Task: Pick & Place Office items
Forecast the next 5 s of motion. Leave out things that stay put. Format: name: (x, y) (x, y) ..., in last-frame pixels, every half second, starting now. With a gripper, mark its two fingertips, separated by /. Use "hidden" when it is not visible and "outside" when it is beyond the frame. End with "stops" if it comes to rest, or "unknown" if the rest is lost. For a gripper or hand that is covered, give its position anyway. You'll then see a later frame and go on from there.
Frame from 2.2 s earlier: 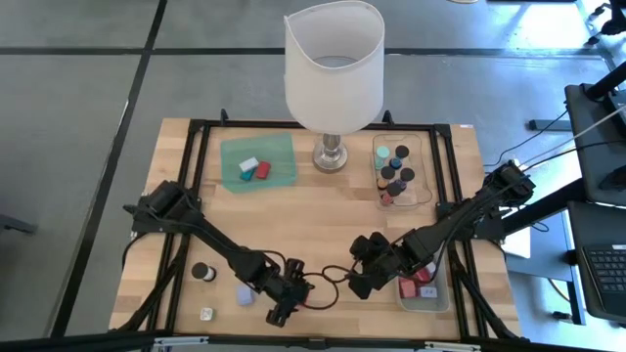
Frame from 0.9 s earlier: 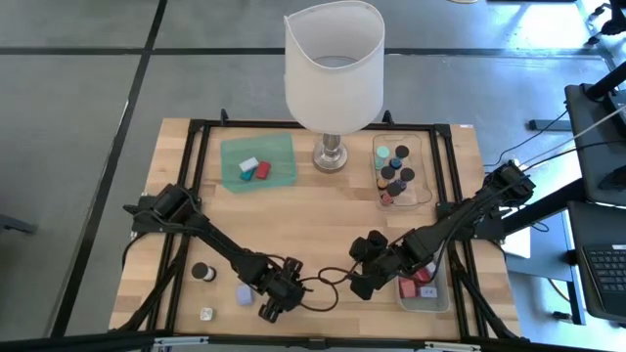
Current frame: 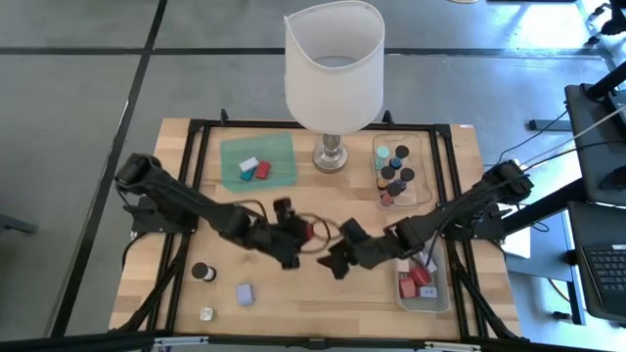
red block: (305, 231) (296, 218) (302, 214) (307, 209) (322, 211) (350, 221) (402, 257) hidden hidden (413, 257) (413, 257)
robot's left gripper: (307, 224)/(310, 239) (297, 208)/(302, 223) (306, 206)/(311, 221) (310, 200)/(316, 215) (313, 200)/(319, 218) (313, 217)/(320, 236) (309, 219)/(316, 236) (309, 215)/(317, 231) (308, 217)/(317, 233) (290, 261)/(293, 277) (251, 291)/(240, 311)
robot's right gripper: (318, 261)/(329, 251) (308, 234)/(318, 228) (304, 216)/(314, 212) (305, 210)/(313, 208) (307, 209)/(311, 207) (338, 211)/(342, 208) (401, 256)/(406, 251) (420, 268)/(427, 262) (415, 264)/(422, 258) (413, 266)/(427, 254) (402, 254)/(416, 243)

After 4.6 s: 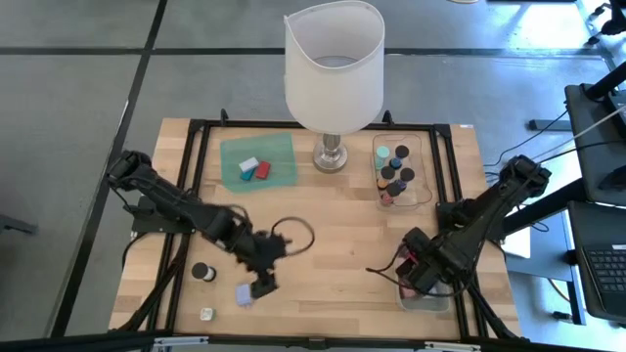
lavender block: (245, 294) hidden hidden hidden hidden hidden (307, 208) (310, 210) (316, 208) (323, 206) (329, 204)
robot's left gripper: (276, 269)/(279, 286) (249, 297)/(235, 314) (254, 294)/(237, 304) (253, 288)/(237, 295) (256, 283)/(246, 294) (303, 211)/(307, 227) (303, 196)/(309, 213) (310, 206)/(318, 218) (314, 207)/(322, 219) (322, 203)/(330, 214) (328, 201)/(333, 215)
robot's right gripper: (412, 265)/(427, 253) (400, 252)/(414, 241) (394, 256)/(408, 246) (391, 260)/(405, 250) (386, 261)/(400, 252) (340, 237)/(351, 230) (321, 243)/(325, 229) (321, 212)/(331, 198) (324, 216)/(337, 209) (322, 211)/(337, 204) (323, 210)/(333, 205)

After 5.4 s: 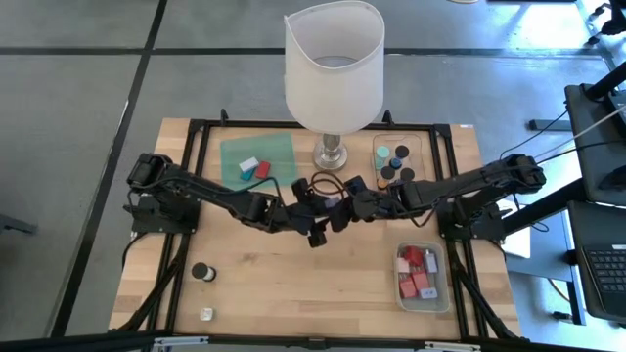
lavender block: (332, 204) (332, 212) hidden hidden hidden hidden hidden hidden (409, 278) stops
robot's left gripper: (329, 200)/(335, 216) (321, 214)/(328, 231) (309, 236)/(316, 251) (308, 238)/(315, 253) (309, 234)/(316, 249) (309, 234)/(316, 250) (307, 240)/(313, 256) (259, 288)/(254, 305) (306, 282)/(298, 303) (244, 256)/(240, 277) (209, 258)/(203, 278)
robot's right gripper: (325, 211)/(330, 208) (328, 220)/(332, 216) (364, 249)/(368, 244) (407, 289)/(411, 282) (413, 279)/(418, 273) (411, 279)/(417, 272) (410, 282)/(420, 271) (405, 273)/(417, 262) (376, 239)/(388, 228) (354, 229)/(366, 219) (350, 226)/(362, 216)

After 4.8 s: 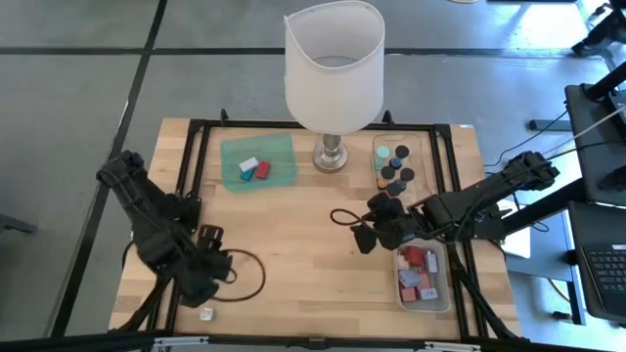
clear bottle with black cap: hidden hidden (204, 272) (204, 272) (204, 272) (204, 272) (204, 272) (196, 268) (188, 264) stops
robot's left gripper: (220, 258)/(213, 279) (200, 257)/(196, 278) (202, 247)/(205, 265) (200, 248)/(205, 266) (203, 252)/(208, 270) (208, 252)/(210, 271) (207, 252)/(208, 270) (207, 258)/(208, 276) (203, 256)/(204, 274) (188, 254)/(186, 272) (196, 252)/(195, 270)
robot's right gripper: (351, 228)/(362, 218) (349, 218)/(361, 210) (348, 214)/(360, 205) (348, 209)/(360, 199) (346, 199)/(359, 191) stops

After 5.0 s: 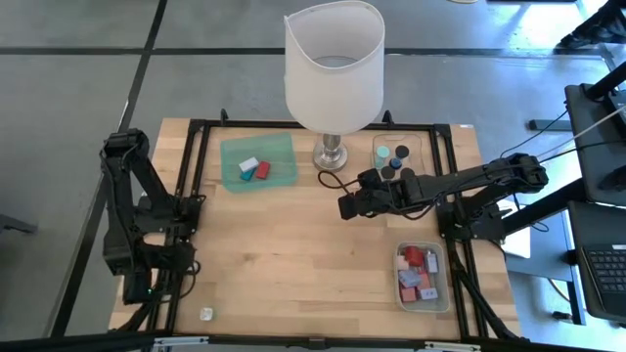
clear bottle with black cap: (186, 266) (188, 266) (188, 264) (218, 231) (249, 198) (269, 184) (270, 183) (275, 181) (281, 180) (289, 178) (298, 173)
robot's left gripper: (196, 252)/(195, 270) (187, 253)/(185, 271) (185, 255)/(184, 269) (211, 228)/(215, 243) (238, 190)/(246, 204) (253, 180)/(263, 195) (255, 178)/(265, 194) (258, 175)/(268, 191) (263, 175)/(273, 192) (274, 172)/(282, 191) (284, 165)/(291, 184)
robot's right gripper: (343, 199)/(357, 194) (343, 199)/(357, 194) (343, 199)/(357, 194) (325, 196)/(337, 192) (306, 198)/(308, 190) (306, 185)/(308, 177) (306, 184)/(307, 176) (306, 179)/(306, 175) (311, 172)/(305, 169) (312, 170)/(305, 168) (311, 165)/(306, 163)

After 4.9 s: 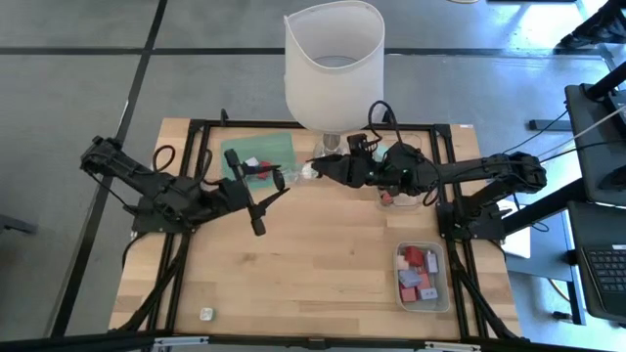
clear bottle with black cap: (297, 173) (302, 171) (304, 169) (304, 171) (342, 180) (392, 186) (401, 187) stops
robot's left gripper: (281, 167)/(288, 186) (288, 163)/(296, 182) (287, 162)/(295, 181) (287, 161)/(297, 185) (253, 150)/(269, 170) (235, 158)/(253, 176) (243, 170)/(259, 186) (245, 183)/(260, 201) (245, 188)/(259, 206) stops
robot's right gripper: (311, 165)/(306, 163) (311, 165)/(306, 162) (311, 164)/(307, 162) (308, 166)/(306, 163) (337, 177)/(343, 174) (400, 185)/(411, 181) (412, 180)/(425, 176) (415, 182)/(428, 177) (405, 192)/(417, 189) stops

